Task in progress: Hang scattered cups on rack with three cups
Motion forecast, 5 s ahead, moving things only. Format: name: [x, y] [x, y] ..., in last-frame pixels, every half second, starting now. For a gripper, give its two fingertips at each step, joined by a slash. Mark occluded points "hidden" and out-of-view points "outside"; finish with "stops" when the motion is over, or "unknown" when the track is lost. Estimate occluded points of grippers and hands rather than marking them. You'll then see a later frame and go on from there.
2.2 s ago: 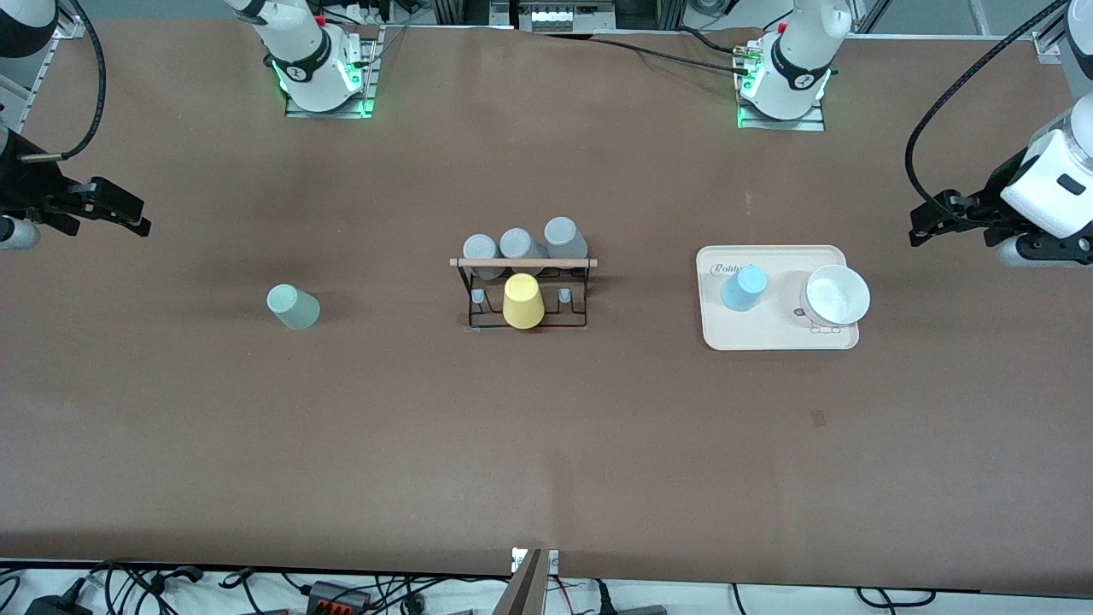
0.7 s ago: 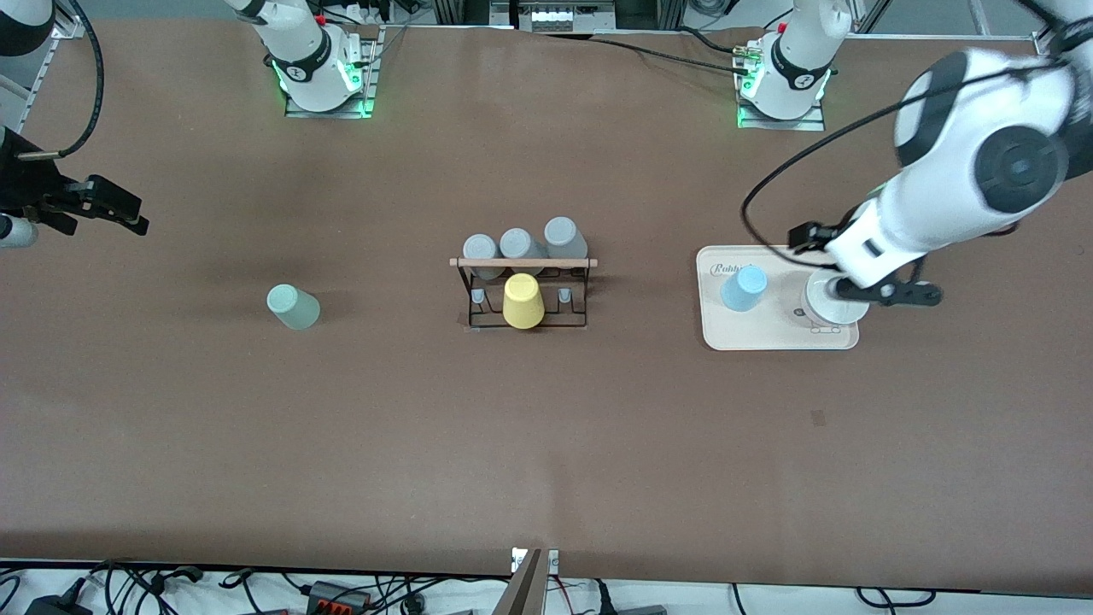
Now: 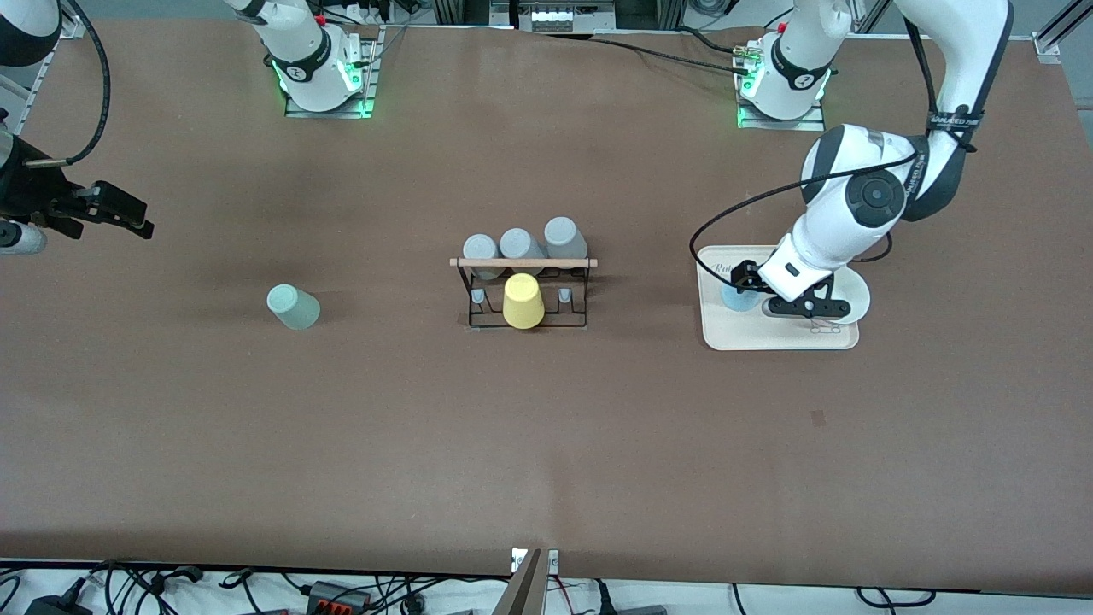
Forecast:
blue cup: [745, 287] [745, 287] [741, 290] [740, 294] [676, 297] [613, 299] [572, 300] [563, 301] stops
robot's left gripper: [740, 289]/[788, 291] [732, 283]/[777, 284] [725, 286]/[761, 287] [732, 288]/[763, 290] [718, 293]/[755, 299] [596, 284]/[635, 288] [549, 283]/[586, 285] [549, 286]/[586, 287] [539, 290]/[574, 291] stops
robot's right gripper: [79, 233]/[144, 233] [78, 235]/[143, 235] [102, 246]/[165, 244] [115, 253]/[177, 251] [176, 275]/[234, 269] [175, 277]/[234, 273] [176, 293]/[234, 290] [181, 290]/[239, 291] stops

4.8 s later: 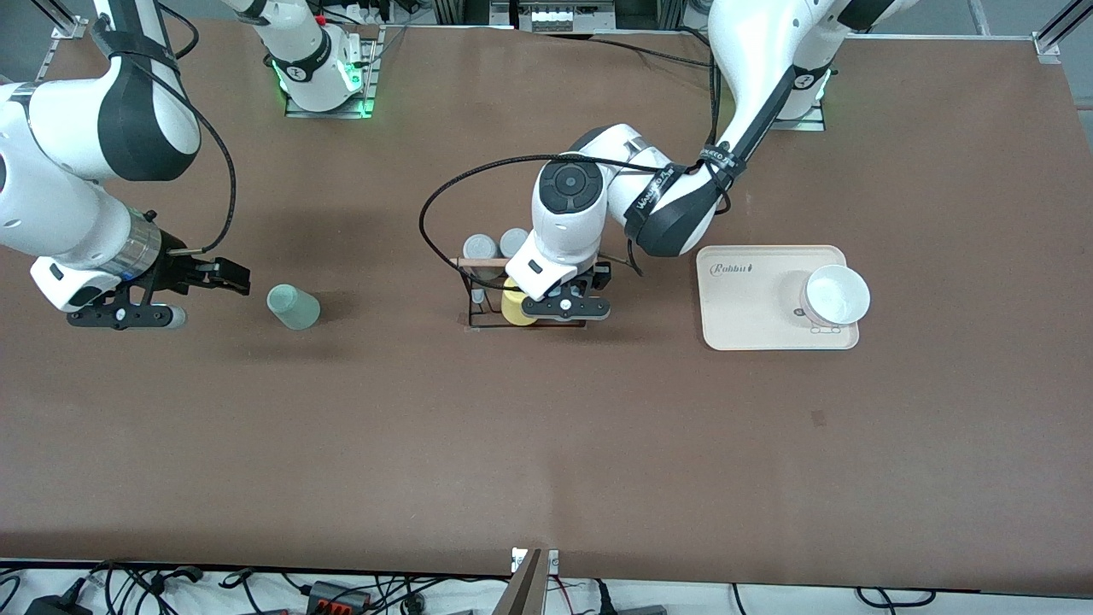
pale green cup: [294, 306] [294, 306] [294, 306] [294, 306] [294, 306] [294, 306] [294, 306] [296, 308] [310, 318] [323, 328] [368, 322]
robot's left gripper: [545, 290]/[579, 291] [544, 294]/[579, 295] [547, 292]/[599, 292] [709, 286]/[775, 282] [836, 269]/[907, 271] [925, 248]/[992, 253] [911, 211]/[982, 217] [907, 206]/[978, 213] [909, 204]/[980, 211] [910, 209]/[983, 216] [912, 212]/[986, 220]
robot's right gripper: [185, 289]/[241, 289] [188, 290]/[244, 291] [203, 294]/[256, 295] [225, 301]/[275, 302] [246, 299]/[293, 301] [258, 305]/[304, 308] [261, 300]/[305, 304] [269, 300]/[305, 302] [262, 308]/[294, 310] [280, 316]/[319, 313] [353, 316]/[392, 308]

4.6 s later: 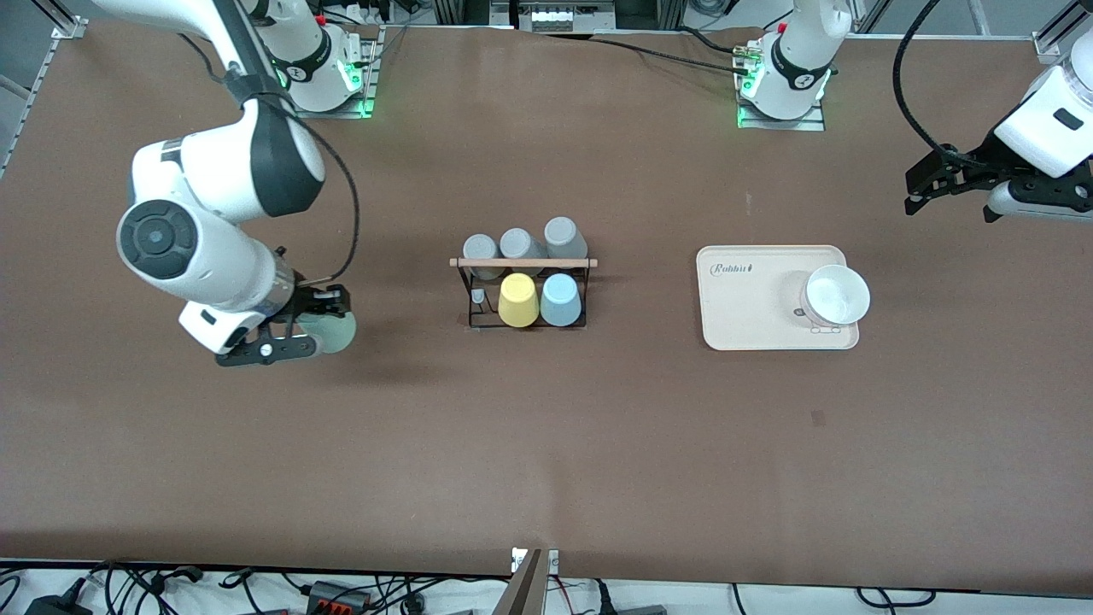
pale green cup: [326, 330] [380, 320] [433, 310] [478, 302] stops
robot's right gripper: [297, 317]/[336, 312] [373, 311]/[413, 304] [433, 294]/[471, 289] [451, 285]/[487, 282] [450, 288]/[487, 286] [457, 287]/[492, 284] [448, 293]/[494, 290] [415, 297]/[470, 296] [300, 311]/[358, 319] [175, 313]/[237, 316] [66, 298]/[132, 300]

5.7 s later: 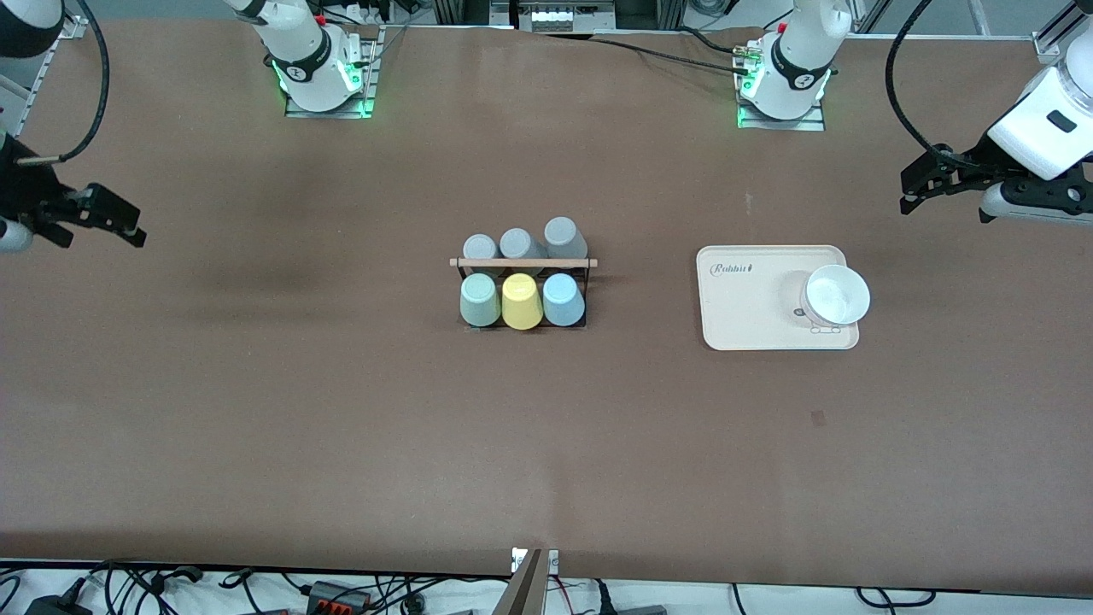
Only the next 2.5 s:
robot's right gripper: [68, 243]/[136, 243] [82, 218]/[148, 217] stops

